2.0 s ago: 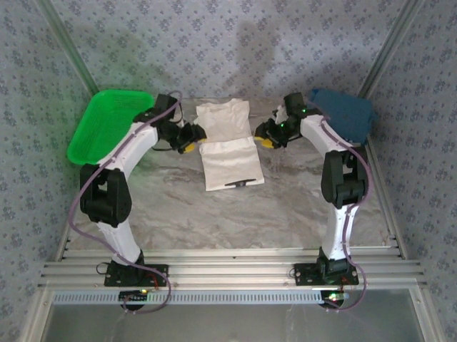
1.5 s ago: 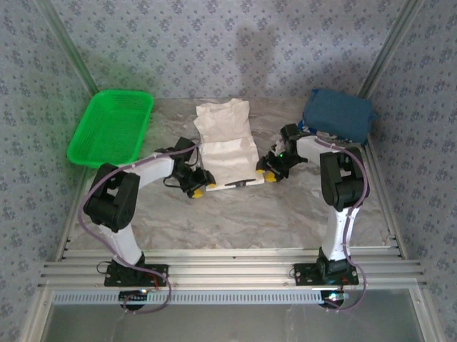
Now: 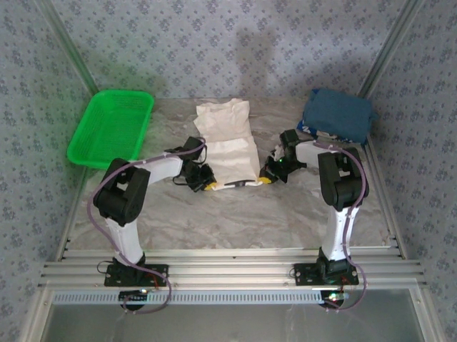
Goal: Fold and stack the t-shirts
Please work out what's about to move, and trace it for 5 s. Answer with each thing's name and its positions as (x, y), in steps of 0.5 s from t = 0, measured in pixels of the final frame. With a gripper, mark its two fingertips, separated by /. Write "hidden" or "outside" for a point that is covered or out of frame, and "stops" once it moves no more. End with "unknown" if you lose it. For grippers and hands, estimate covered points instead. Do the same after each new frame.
white t-shirt with black print: (229, 145) (232, 165) (233, 178) (233, 178) (230, 175) (230, 173) stops
robot's left gripper: (213, 185)/(214, 184) (211, 198)/(212, 197) (206, 217)/(206, 217) (201, 196)/(202, 196) (198, 181)/(198, 180) (200, 165)/(200, 165) (204, 158)/(204, 158) (207, 156)/(210, 153) (197, 130)/(205, 122) (190, 148)/(202, 139) (207, 154)/(218, 147)
robot's right gripper: (265, 177)/(266, 177) (268, 191)/(268, 191) (273, 212)/(274, 212) (270, 185)/(270, 185) (265, 166)/(265, 167) (265, 156)/(265, 156) (266, 156)/(267, 156) (266, 157)/(267, 157) (273, 134)/(282, 139) (269, 160)/(283, 167) (262, 165)/(279, 172)

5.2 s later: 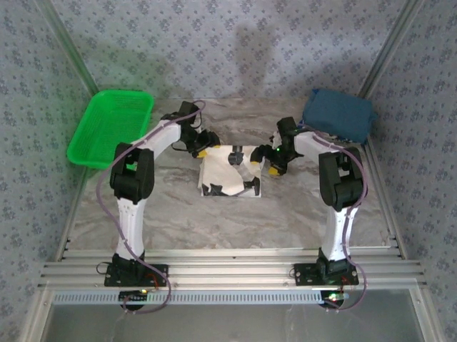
white t-shirt with black print: (231, 171) (230, 170) (230, 170) (234, 165) (277, 113) (287, 96) (303, 97) (320, 99) (329, 102) (331, 106) (332, 108)
robot's left gripper: (208, 153)/(219, 146) (204, 155)/(215, 147) (186, 116)/(200, 108) (156, 149)/(171, 140) (134, 133)/(157, 124) (124, 121)/(150, 114) (124, 121)/(151, 114) (121, 123)/(148, 115) (114, 129)/(143, 120) (111, 134)/(141, 125) (112, 133)/(141, 124)
robot's right gripper: (258, 160)/(275, 166) (256, 160)/(273, 165) (253, 157)/(266, 159) (258, 146)/(258, 146) (291, 90)/(292, 90) (307, 71)/(308, 71) (328, 72)/(330, 72) (353, 80)/(355, 80) (363, 82)/(364, 83) (369, 81)/(388, 81) (371, 95)/(395, 98)

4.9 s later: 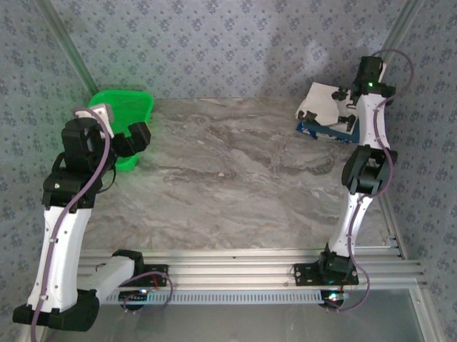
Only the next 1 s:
robot's left gripper: (112, 133)/(141, 124) (105, 153)/(134, 141) (107, 186)/(132, 175)
robot's right gripper: (376, 89)/(399, 93) (322, 133)/(350, 138) (331, 170)/(357, 179)

